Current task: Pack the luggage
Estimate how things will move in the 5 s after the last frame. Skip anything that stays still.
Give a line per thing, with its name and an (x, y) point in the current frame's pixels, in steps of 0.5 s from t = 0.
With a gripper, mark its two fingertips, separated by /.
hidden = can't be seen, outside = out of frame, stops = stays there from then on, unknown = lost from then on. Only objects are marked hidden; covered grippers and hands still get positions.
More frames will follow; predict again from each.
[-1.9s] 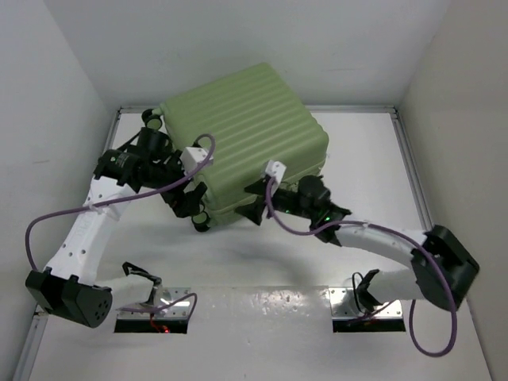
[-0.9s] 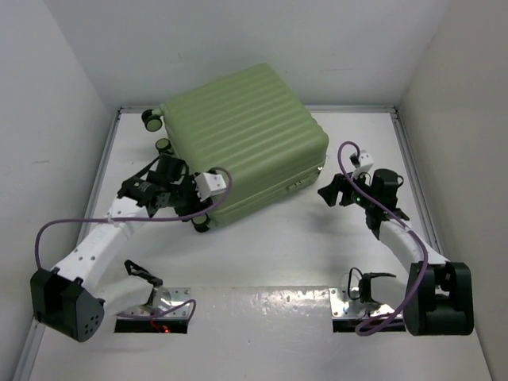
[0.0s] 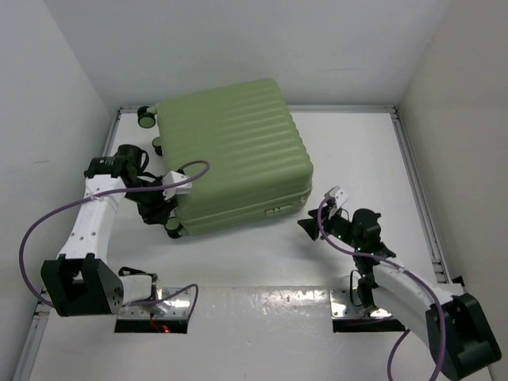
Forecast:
robot's left gripper: (163, 208)/(167, 220) (164, 205)/(168, 218) (162, 199)/(167, 213) (162, 199)/(167, 213) stops
robot's right gripper: (299, 219)/(307, 212) (297, 203)/(306, 198) (301, 198)/(303, 197) (316, 192)/(316, 192) (298, 199)/(307, 195) (298, 196)/(303, 195) (321, 181)/(323, 181) (302, 194)/(314, 190) (296, 189)/(308, 186) (303, 186)/(309, 184) (306, 185)/(310, 183)

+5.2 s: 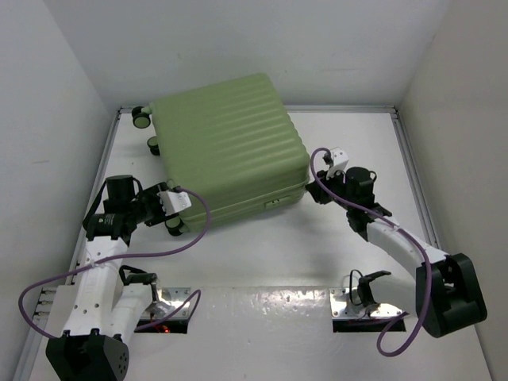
robot's right gripper: (308, 184)/(311, 183) (308, 187)/(316, 183) (309, 192)/(312, 188) (305, 197)/(307, 194) (306, 188)/(307, 184) (306, 180)/(306, 178) (296, 197)/(296, 195) (294, 192)/(296, 192) (296, 187)/(299, 186) (292, 182)/(294, 180) (296, 176)/(296, 176)

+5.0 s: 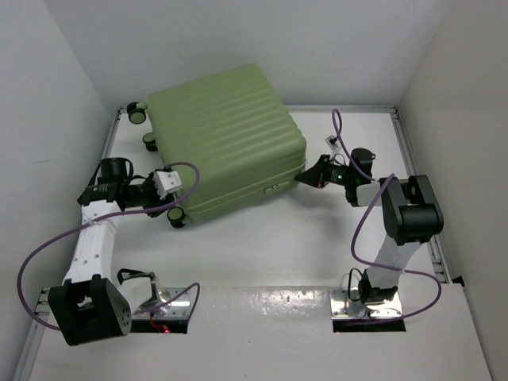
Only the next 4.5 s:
green hard-shell suitcase: (222, 144) (222, 144) (222, 144) (221, 143) (215, 139) (205, 128) (197, 121) stops
robot's left gripper: (167, 191)/(172, 204) (166, 191)/(172, 204) (166, 191)/(171, 203) (164, 190)/(170, 203) (150, 188)/(157, 200) (136, 173)/(146, 184) (130, 165)/(141, 176) (128, 164)/(139, 175) (114, 152)/(138, 164) (92, 141)/(126, 150)
robot's right gripper: (296, 176)/(296, 176) (306, 170)/(306, 170) (302, 168)/(302, 168) (301, 168)/(301, 168) (303, 168)/(303, 168) (286, 139)/(286, 139) (273, 115)/(273, 115) (264, 100)/(264, 100) (281, 122)/(292, 123) (325, 129)/(347, 123)

